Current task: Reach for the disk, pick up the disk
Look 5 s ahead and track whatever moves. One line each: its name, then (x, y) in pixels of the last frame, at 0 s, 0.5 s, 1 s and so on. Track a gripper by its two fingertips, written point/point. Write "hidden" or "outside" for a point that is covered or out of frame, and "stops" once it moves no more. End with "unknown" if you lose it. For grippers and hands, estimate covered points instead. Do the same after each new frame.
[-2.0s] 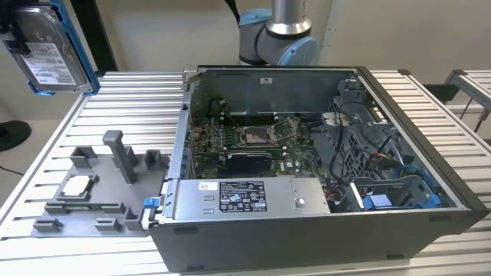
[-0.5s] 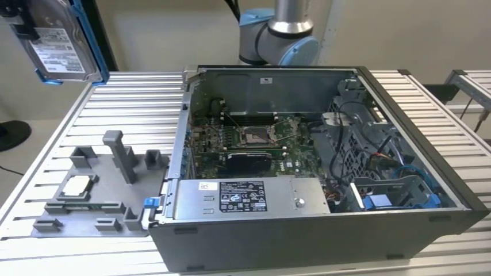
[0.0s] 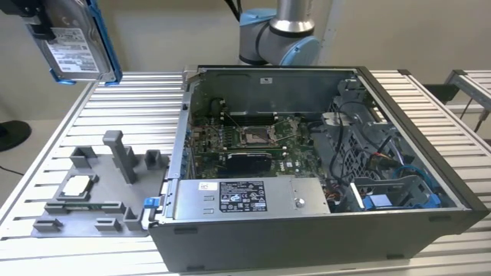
hard disk in blue caddy: (73, 34) (84, 35) (97, 37) (109, 40) (120, 42) (133, 44) (147, 45) (160, 46) (173, 47) (185, 48) (197, 48)
gripper: (55, 35)/(55, 35) (70, 35)/(70, 35) (78, 37)/(78, 37) (91, 41)/(91, 41) (107, 43)/(107, 43) (121, 44)/(121, 44) (134, 45)/(134, 45) (147, 46)/(147, 46) (160, 47)/(160, 47) (173, 48)/(173, 48) (186, 49)/(186, 49)

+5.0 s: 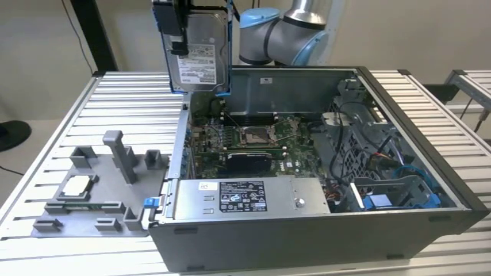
hard disk in blue caddy: (197, 48) (210, 49) (224, 50) (237, 51) (251, 51) (264, 51) (275, 51) (285, 50) (295, 48) (305, 46) (316, 46)
gripper: (186, 49)/(186, 49) (199, 49)/(199, 49) (213, 50)/(213, 50) (226, 51)/(226, 51) (240, 50)/(240, 50) (252, 50)/(252, 50) (263, 50)/(263, 50) (272, 49)/(272, 49) (282, 47)/(282, 47) (291, 45)/(291, 45) (303, 44)/(303, 44)

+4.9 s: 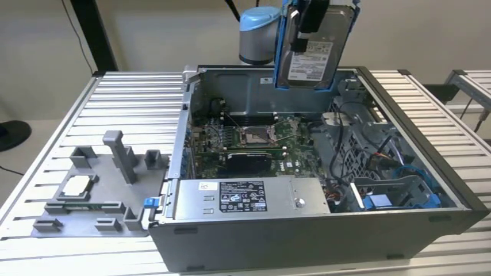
hard disk in blue caddy: (314, 46) (326, 46) (338, 46) (350, 47) (358, 47) (360, 47) (363, 47) (365, 47) (367, 47) (369, 49) (372, 52)
gripper: (301, 44)/(301, 44) (313, 44)/(313, 44) (325, 44)/(325, 44) (337, 44)/(337, 44) (349, 44)/(349, 44) (351, 44)/(351, 44) (353, 44)/(353, 44) (353, 44)/(353, 44) (353, 44)/(353, 44) (356, 46)/(356, 46) (359, 50)/(359, 50)

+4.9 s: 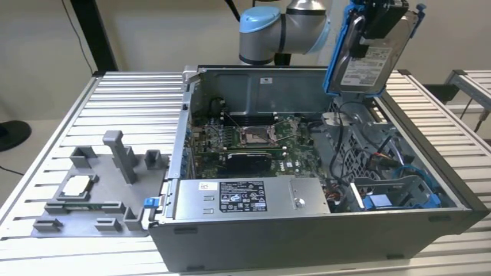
hard disk in blue caddy: (371, 51) (377, 56) (382, 61) (388, 67) (394, 73) (400, 78) (406, 84) (414, 93) (423, 101) (432, 112) (441, 122)
gripper: (358, 50)/(358, 50) (362, 54)/(362, 54) (367, 59)/(367, 59) (372, 64)/(372, 64) (377, 70)/(377, 70) (384, 77)/(384, 77) (390, 84)/(390, 84) (398, 92)/(398, 92) (407, 102)/(407, 102) (416, 113)/(416, 113) (423, 121)/(423, 121)

